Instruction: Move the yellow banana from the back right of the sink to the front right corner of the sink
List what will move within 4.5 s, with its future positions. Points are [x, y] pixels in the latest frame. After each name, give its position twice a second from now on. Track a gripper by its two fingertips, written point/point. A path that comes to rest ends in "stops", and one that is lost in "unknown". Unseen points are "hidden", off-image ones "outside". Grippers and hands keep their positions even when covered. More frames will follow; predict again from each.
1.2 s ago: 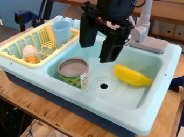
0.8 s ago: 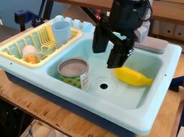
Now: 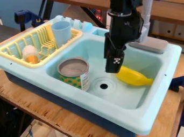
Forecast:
yellow banana: [132, 76] [132, 76] [132, 77] [130, 78] [126, 79] [127, 79] [139, 74] [119, 89] [122, 96] [126, 100]
black robot gripper: [111, 58]/[112, 72] [119, 58]/[118, 72] [125, 62]/[124, 76] [128, 72]/[127, 86] [126, 76]/[129, 87] [127, 77]/[134, 86] [139, 73]/[152, 82] [118, 87]/[130, 95] [120, 94]/[133, 102] [121, 98]/[137, 107]

